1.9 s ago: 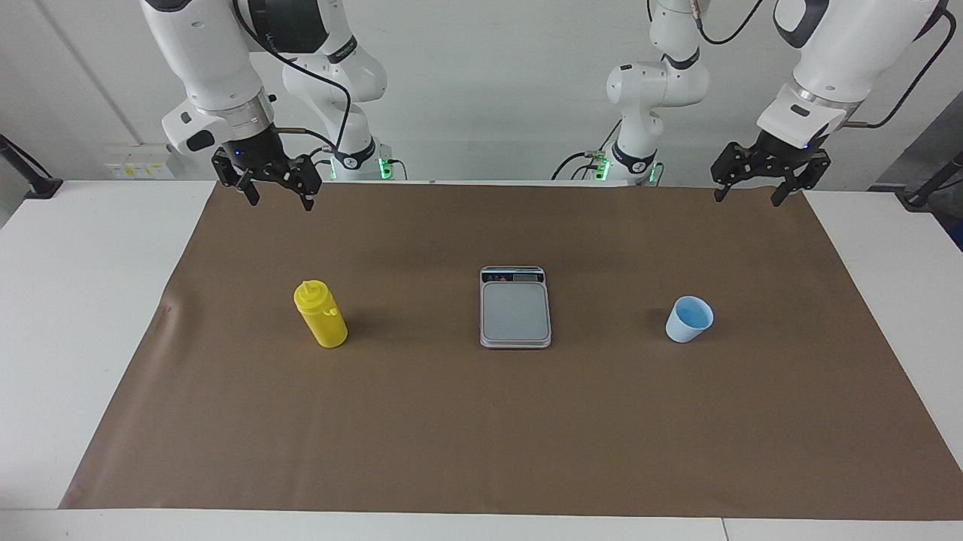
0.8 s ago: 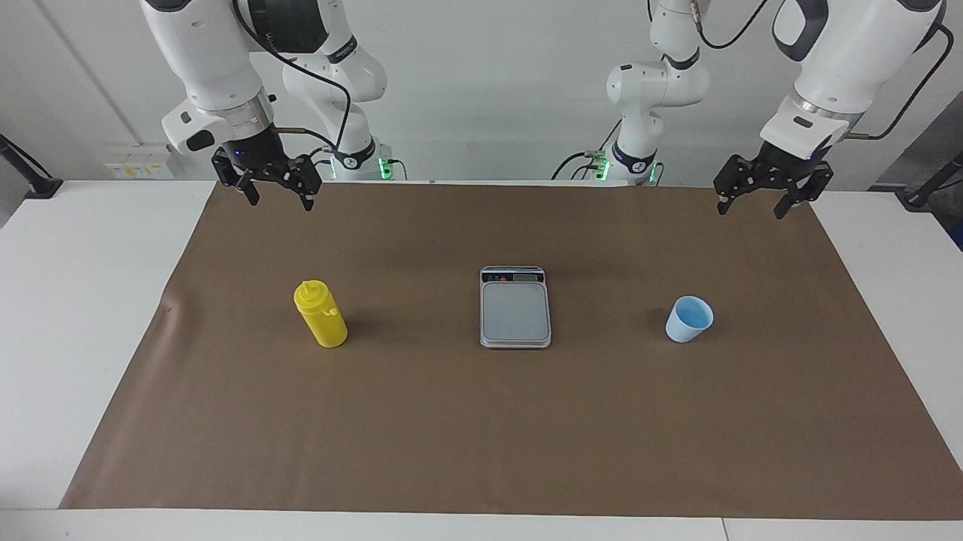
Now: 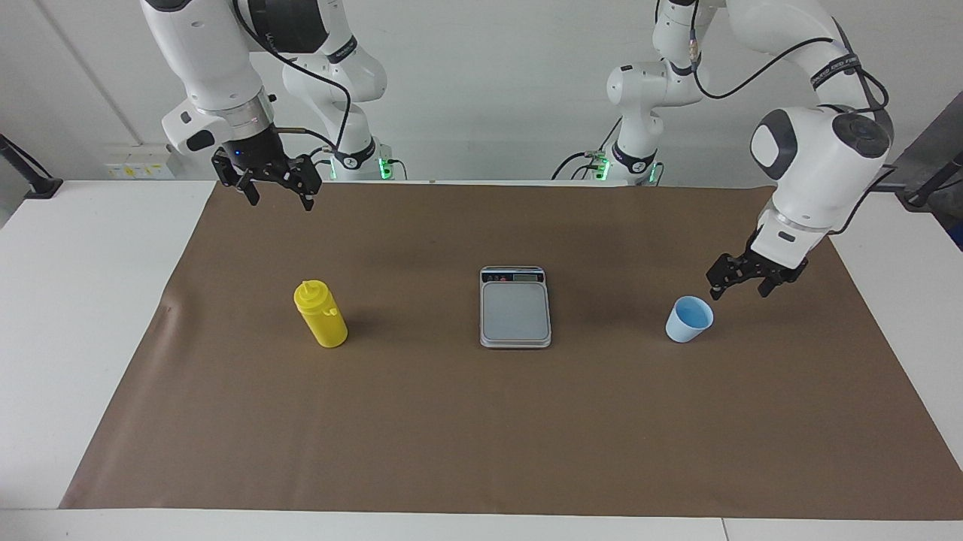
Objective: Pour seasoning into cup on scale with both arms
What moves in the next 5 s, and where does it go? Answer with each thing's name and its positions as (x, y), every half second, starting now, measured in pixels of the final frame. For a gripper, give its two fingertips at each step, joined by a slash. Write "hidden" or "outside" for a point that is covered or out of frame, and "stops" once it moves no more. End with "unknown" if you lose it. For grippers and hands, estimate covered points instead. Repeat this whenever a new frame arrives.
light blue cup: (689, 319) (689, 319) (689, 319) (688, 323) (674, 309) (630, 299) (595, 295) (537, 297) (521, 300) stops
robot's left gripper: (717, 299)/(762, 295) (700, 316)/(740, 312) (692, 329)/(729, 325) (706, 330)/(709, 330) (711, 318)/(713, 317) (658, 303)/(660, 303) (587, 294)/(589, 294) (531, 298)/(533, 297) (534, 303)/(536, 302) (532, 301)/(534, 301) (531, 305)/(561, 296)

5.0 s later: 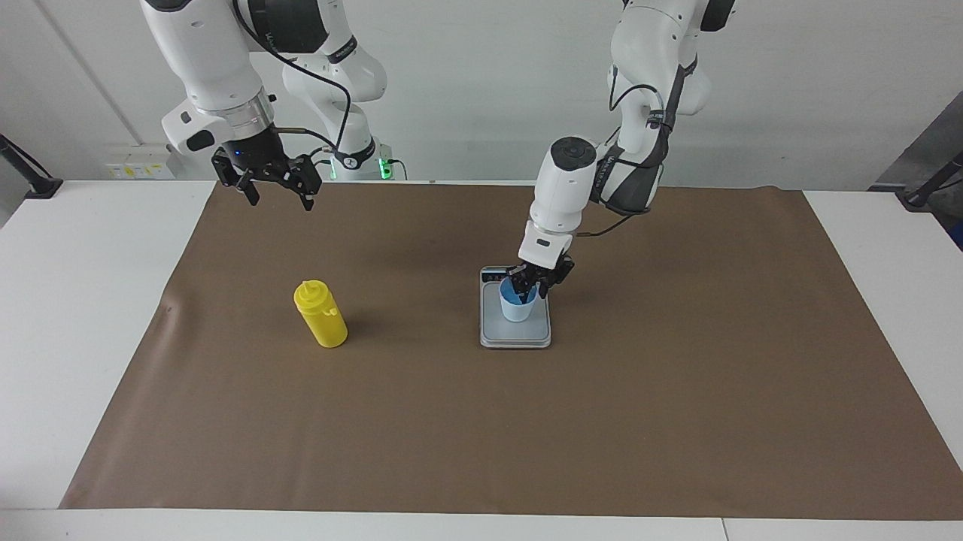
robot's left gripper: (530, 305)/(559, 296) (609, 298)/(651, 289) (676, 269)/(724, 267) (710, 243)/(761, 245) (725, 212)/(778, 214) (729, 209)/(783, 212) (729, 209)/(783, 212) stops
robot's right gripper: (256, 201)/(307, 207) (256, 201)/(307, 207) (256, 201)/(307, 207) (257, 199)/(307, 205) (249, 198)/(299, 204) (256, 230)/(309, 218) (260, 266)/(305, 238) (272, 298)/(308, 263) (286, 310)/(318, 276) (302, 325)/(332, 292) (315, 339)/(344, 306)

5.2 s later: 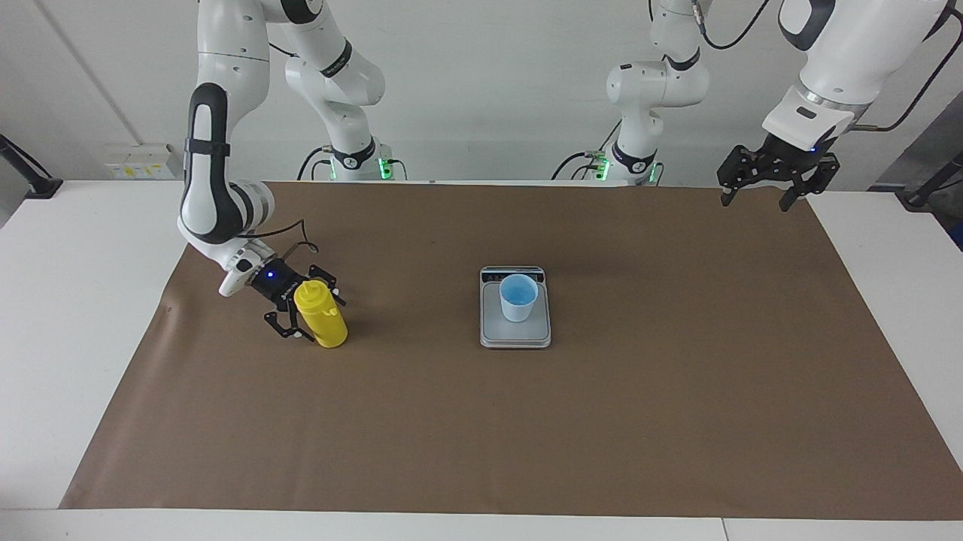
yellow squeeze bottle: (320, 314) (322, 316) (332, 315) (358, 311) (410, 307) (411, 311) (406, 316) (416, 313) (428, 307) (437, 298) (438, 296)
robot's right gripper: (315, 340)/(344, 308) (328, 339)/(348, 317) (337, 337)/(358, 316) (383, 338)/(401, 322) (409, 331)/(426, 318) (409, 337)/(422, 324) (406, 342)/(419, 327) (417, 340)/(430, 323) (424, 327)/(433, 312) (430, 321)/(431, 309) (434, 318)/(428, 307)

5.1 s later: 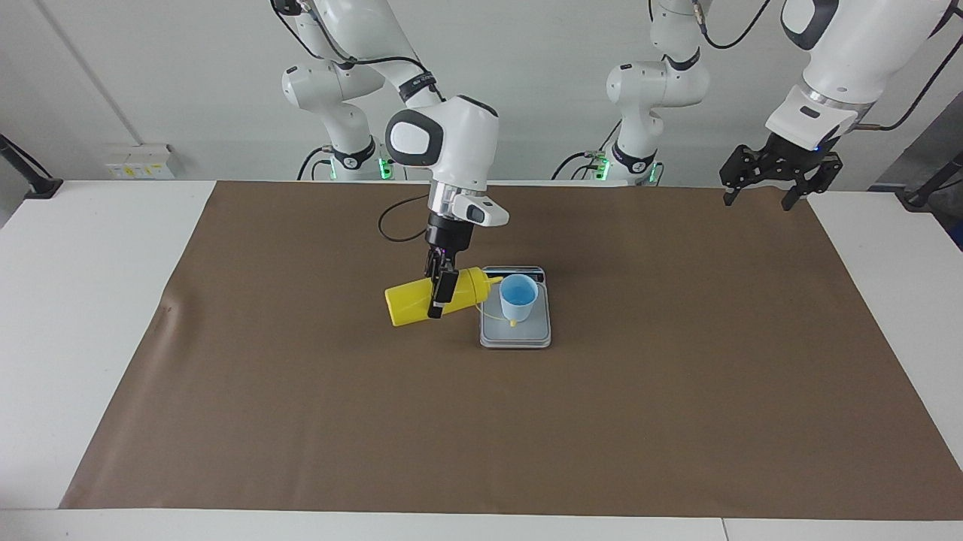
yellow squeeze bottle: (438, 296) (450, 296) (459, 297) (456, 299) (454, 296) (451, 291) (442, 283) (427, 280) (403, 289) (372, 301) (359, 304)
robot's right gripper: (435, 317)/(429, 307) (450, 316)/(439, 308) (456, 318)/(443, 310) (455, 318)/(442, 310) (457, 318)/(444, 310) (445, 319)/(436, 310) (435, 303)/(435, 293) (416, 299)/(424, 287) (389, 315)/(404, 298) (363, 328)/(381, 308) (349, 333)/(366, 312)

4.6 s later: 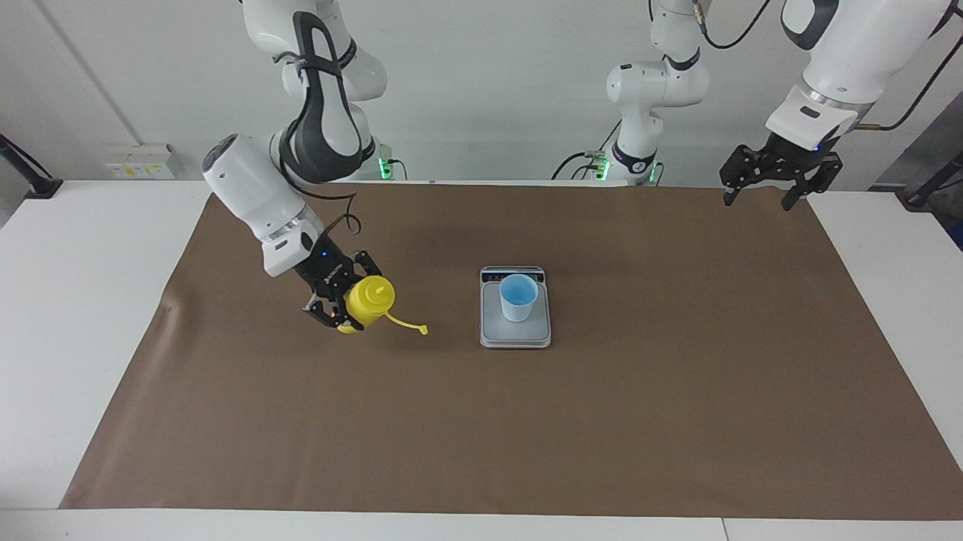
yellow squeeze bottle: (366, 302) (357, 304) (351, 304) (343, 307) (336, 311) stops
robot's right gripper: (362, 329)/(380, 308) (352, 332)/(368, 312) (344, 326)/(360, 306) (343, 332)/(358, 312) (330, 337)/(357, 303) (325, 330)/(347, 296) (309, 315)/(328, 280) (280, 307)/(308, 271) (277, 287)/(315, 257) (292, 262)/(340, 246) (264, 241)/(320, 233)

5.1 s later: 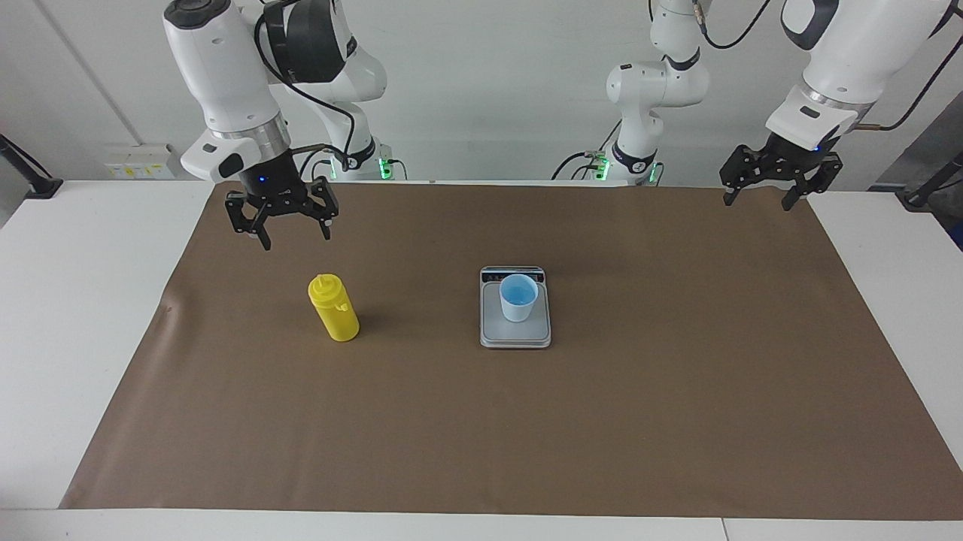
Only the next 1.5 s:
robot's right gripper: (262, 233)/(318, 227) (266, 208)/(320, 207) stops

